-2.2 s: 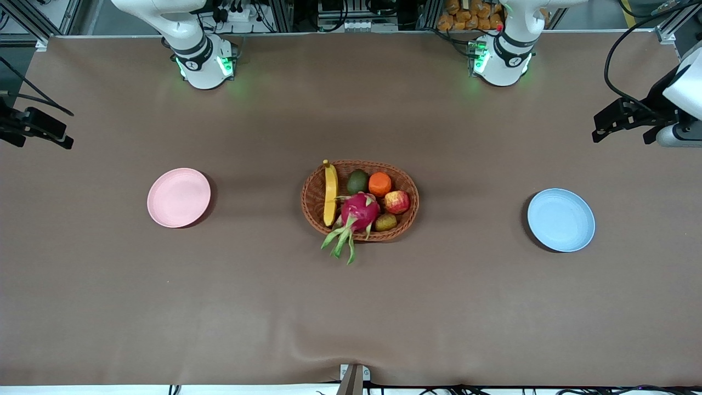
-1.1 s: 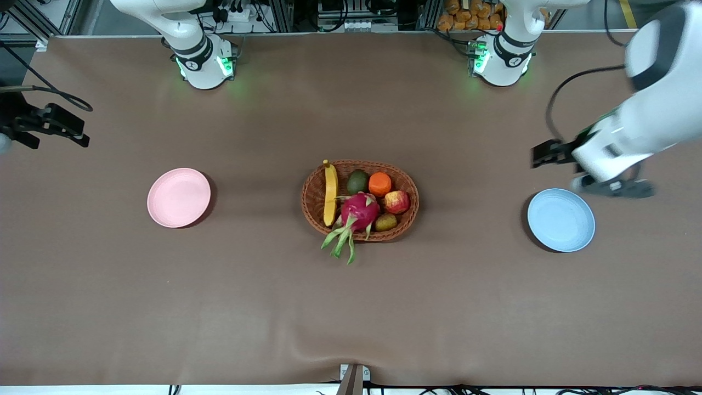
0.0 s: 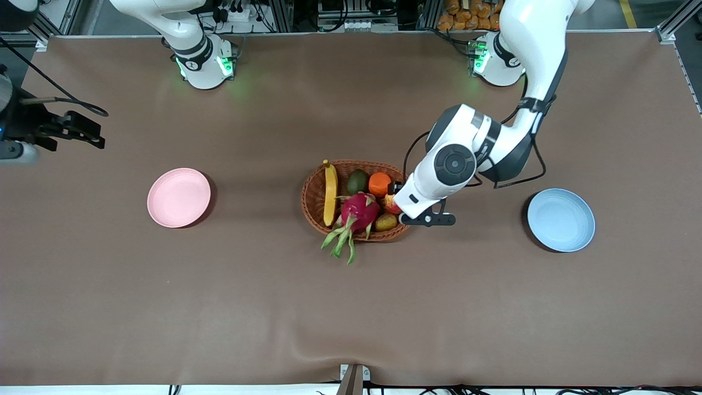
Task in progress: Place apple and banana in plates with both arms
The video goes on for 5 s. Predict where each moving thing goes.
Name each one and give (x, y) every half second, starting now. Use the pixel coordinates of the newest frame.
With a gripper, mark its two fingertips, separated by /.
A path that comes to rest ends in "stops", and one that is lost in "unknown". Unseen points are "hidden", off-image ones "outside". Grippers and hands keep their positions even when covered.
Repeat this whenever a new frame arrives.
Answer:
red apple: (396, 202) hidden hidden hidden hidden (424, 205) (488, 215) (551, 219) (563, 212) stops
robot's left gripper: (397, 194)/(429, 194) (382, 202)/(412, 201) (380, 204)/(409, 202) (381, 204)/(409, 201) (385, 205)/(407, 203) (408, 206)/(432, 203) (480, 213)/(507, 214) (542, 216)/(567, 222) (557, 206)/(579, 214) (556, 212)/(578, 221) (557, 214)/(587, 226)
robot's right gripper: (58, 147)/(102, 144) (69, 146)/(113, 141) (77, 150)/(119, 143) (112, 156)/(149, 146) (179, 166)/(215, 156) (255, 172)/(287, 165) (313, 164)/(341, 160) (313, 168)/(336, 166) (315, 170)/(331, 168) (321, 169)/(329, 168) (324, 169)/(329, 169)

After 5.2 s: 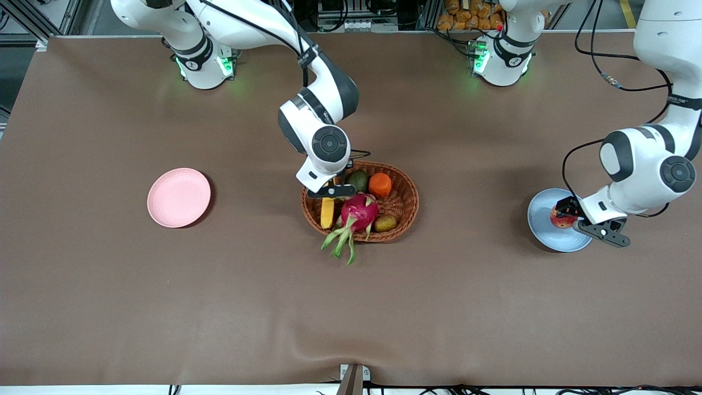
yellow banana: (329, 196) (283, 195) (237, 193) (198, 189) (173, 188) (179, 191) stops
robot's left gripper: (560, 216)/(590, 228) (569, 218)/(602, 232) (561, 215)/(597, 226) (562, 205)/(602, 217) (584, 171)/(630, 177) (596, 127)/(644, 130) (602, 132)/(651, 134) (612, 135)/(660, 136) stops
robot's right gripper: (326, 169)/(331, 169) (312, 167)/(317, 166) (247, 155)/(253, 156) (202, 149)/(208, 150) (173, 151)/(178, 152) (178, 158)/(183, 159) (180, 164)/(185, 164) (173, 166)/(186, 166) (128, 166)/(161, 167) (65, 160)/(105, 162) (39, 161)/(83, 162)

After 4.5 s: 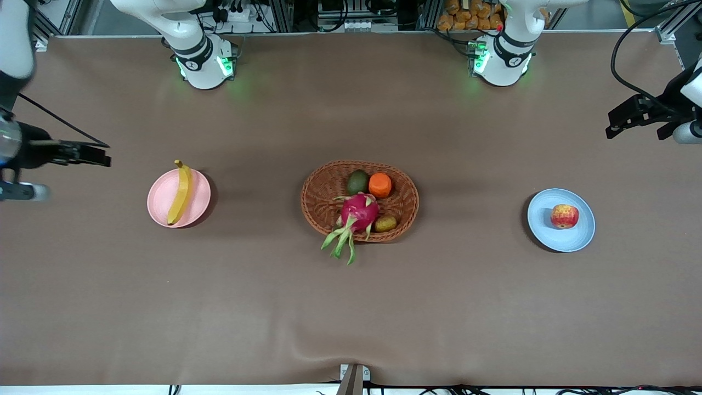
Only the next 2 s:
robot's right gripper: (69, 161)/(108, 162) (40, 161)/(84, 162) (28, 156)/(76, 156) (28, 145)/(75, 145) (28, 140)/(75, 140)

